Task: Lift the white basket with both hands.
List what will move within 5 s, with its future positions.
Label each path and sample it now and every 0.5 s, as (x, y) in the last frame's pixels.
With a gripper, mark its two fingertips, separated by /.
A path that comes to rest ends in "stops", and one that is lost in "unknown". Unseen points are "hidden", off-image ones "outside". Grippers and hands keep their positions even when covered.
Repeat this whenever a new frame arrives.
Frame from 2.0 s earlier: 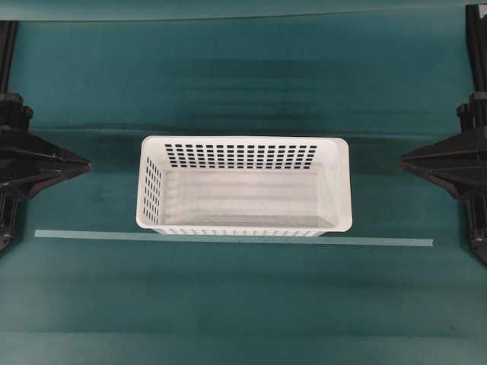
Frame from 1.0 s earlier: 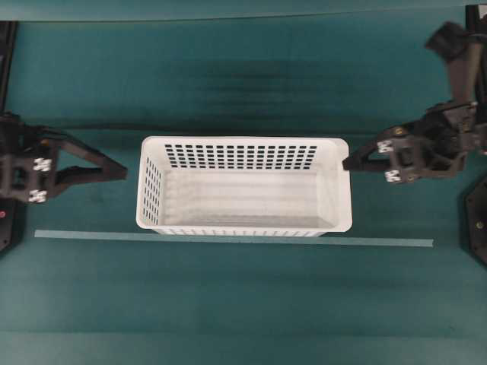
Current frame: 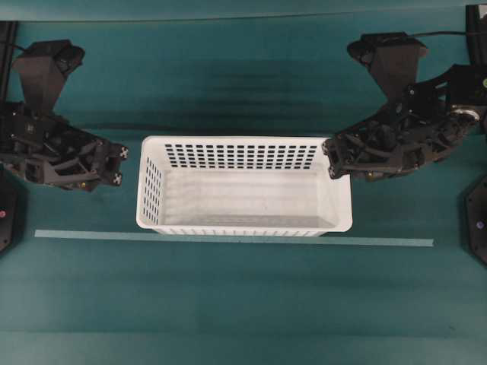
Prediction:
white plastic basket: (244, 186) (244, 186) (244, 186) (244, 186) (245, 186) (246, 186) (246, 184) (248, 174) (251, 162) (258, 141) (263, 112)
robot's left gripper: (123, 177)/(123, 177) (118, 173)/(145, 179) (130, 178)/(174, 187) (133, 187)/(177, 197) (139, 189)/(183, 198) (164, 191)/(169, 192) (164, 191)/(169, 192) (164, 189)/(169, 190) (159, 166)/(165, 166) (154, 140)/(160, 141) (151, 117)/(157, 117)
robot's right gripper: (351, 172)/(355, 172) (321, 176)/(366, 169) (320, 181)/(371, 180) (306, 192)/(356, 191) (306, 195)/(353, 194) (324, 195)/(335, 196) (324, 195)/(334, 196) (328, 190)/(339, 191) (336, 174)/(348, 176) (348, 161)/(361, 163) (357, 136)/(370, 139)

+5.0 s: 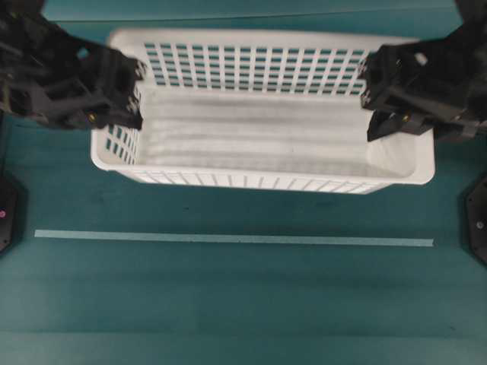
white plastic basket: (263, 111) (263, 93) (264, 95) (262, 118) (257, 156) (253, 171) (247, 178) (246, 186) stops
robot's left gripper: (150, 115)/(156, 115) (142, 97)/(148, 97) (142, 98)/(148, 98) (145, 123)/(151, 123) (160, 159)/(165, 160) (162, 175)/(167, 176) (162, 181)/(166, 181) (165, 190)/(168, 190) (165, 192)/(168, 192) (165, 195)/(168, 195) (160, 195)/(183, 199)
robot's right gripper: (356, 133)/(370, 136) (361, 116)/(376, 119) (363, 116)/(377, 119) (358, 143)/(372, 145) (339, 173)/(352, 173) (331, 189)/(343, 189) (324, 196)/(335, 196) (321, 203)/(332, 202) (320, 204)/(331, 204) (319, 207)/(330, 207) (316, 206)/(327, 206)

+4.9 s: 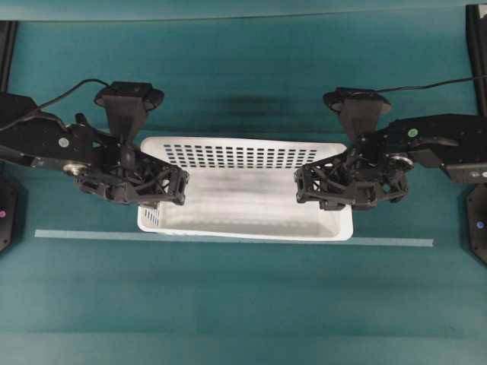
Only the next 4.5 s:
robot's left gripper: (163, 195)/(176, 197) (152, 193)/(193, 200) (152, 192)/(193, 199) (140, 180)/(179, 185) (112, 160)/(140, 167) (121, 132)/(130, 161) (100, 95)/(94, 156) (54, 84)/(40, 151) (57, 91)/(43, 157) (61, 101)/(47, 165)
robot's right gripper: (317, 207)/(327, 206) (298, 210)/(343, 206) (303, 197)/(348, 194) (310, 177)/(352, 171) (318, 155)/(347, 145) (309, 157)/(324, 122) (341, 158)/(343, 101) (401, 152)/(397, 84) (414, 153)/(408, 83) (412, 156)/(407, 87)

